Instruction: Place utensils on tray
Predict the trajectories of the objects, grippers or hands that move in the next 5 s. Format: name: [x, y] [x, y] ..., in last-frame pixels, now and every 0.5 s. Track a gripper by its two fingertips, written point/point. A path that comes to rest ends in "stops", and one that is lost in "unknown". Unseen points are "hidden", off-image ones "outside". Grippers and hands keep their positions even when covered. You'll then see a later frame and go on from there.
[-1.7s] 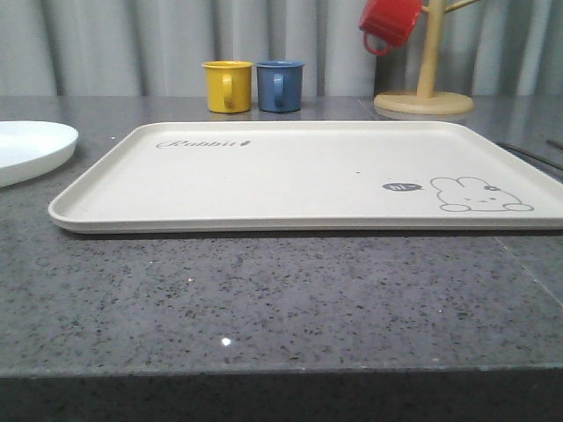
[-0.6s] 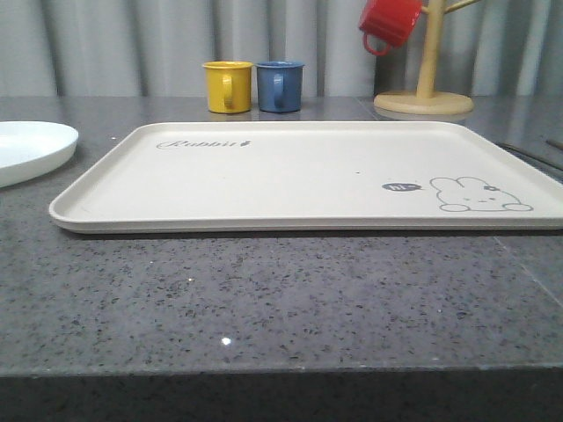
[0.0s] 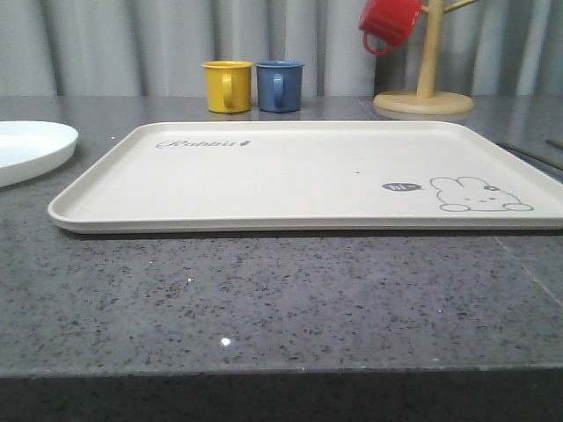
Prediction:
white plate: [26, 153] [26, 153] [26, 153] [26, 153] [26, 153] [26, 153] [31, 132] [44, 79] [81, 35] [188, 96] [206, 163]
robot's left gripper: outside outside outside outside outside outside/[16, 122] outside/[21, 173] [10, 151]/[12, 152] [146, 5]/[147, 6] [256, 126]/[257, 127] [246, 148]/[268, 170]

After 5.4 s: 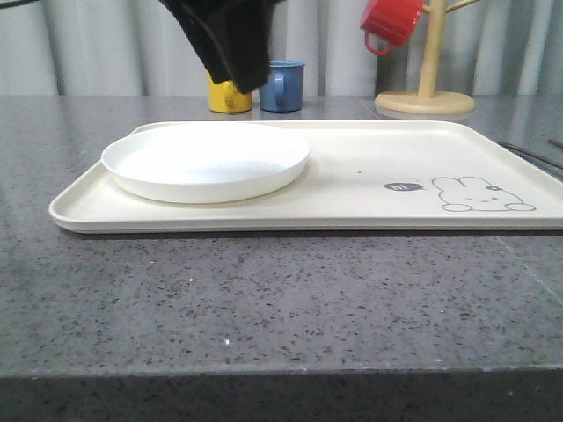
metal fork: [538, 158] [538, 158] [538, 158] [538, 158] [538, 158] [538, 158] [538, 158] [538, 158] [538, 158] [539, 157] [544, 123]
robot's left gripper: [237, 65]/[254, 75] [43, 17]/[43, 17] outside outside outside stops

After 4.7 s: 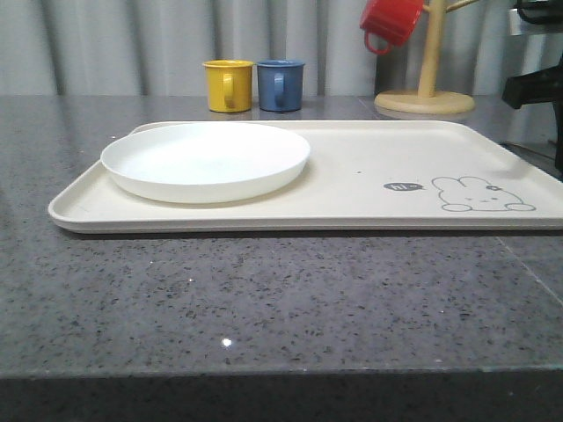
metal fork: [540, 156] [547, 98] [450, 131] [385, 155] [376, 162] [366, 168] [362, 171] stops
metal chopsticks: [556, 144] [556, 144] [556, 144] [556, 144] [556, 144] [556, 144] [556, 144] [556, 144] [556, 144] [529, 122] [494, 94]
robot's right gripper: outside outside [439, 93]/[448, 92] [367, 149]/[375, 149] [346, 161]/[367, 161] [360, 86]/[411, 88] [550, 58]/outside outside outside outside [525, 61]/[544, 62]

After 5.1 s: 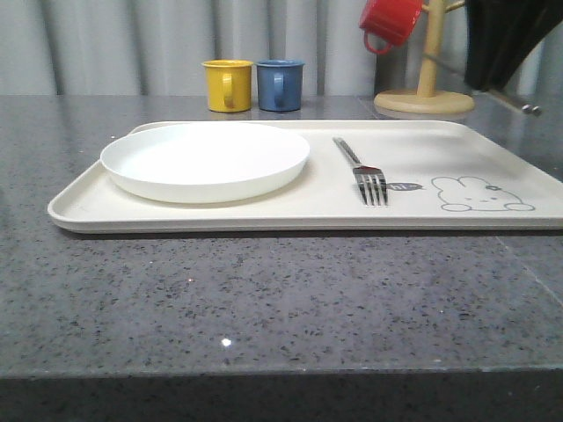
metal chopsticks: [487, 88] [442, 155] [430, 171] [426, 174] stops
metal spoon: hidden hidden hidden hidden hidden hidden hidden hidden [531, 87] [508, 138] [495, 171]
robot's right gripper: [481, 79]/[499, 79] [426, 149]/[443, 149] [417, 160]/[443, 161] [446, 103]/[485, 101] outside outside outside outside outside [472, 124]/[480, 124] [465, 155]/[476, 155]

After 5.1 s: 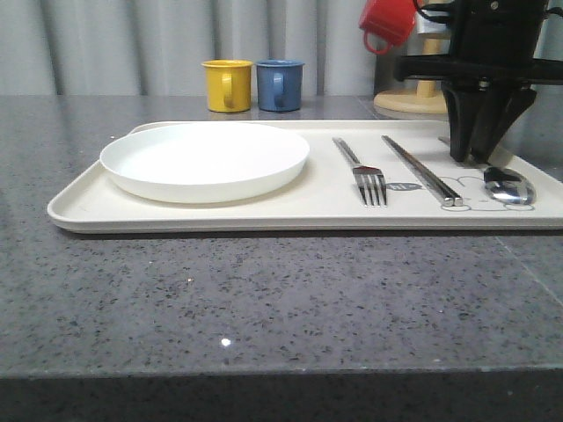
robot's right gripper: [459, 154]/[482, 156] [476, 32]/[509, 34] outside outside outside outside outside outside outside outside outside

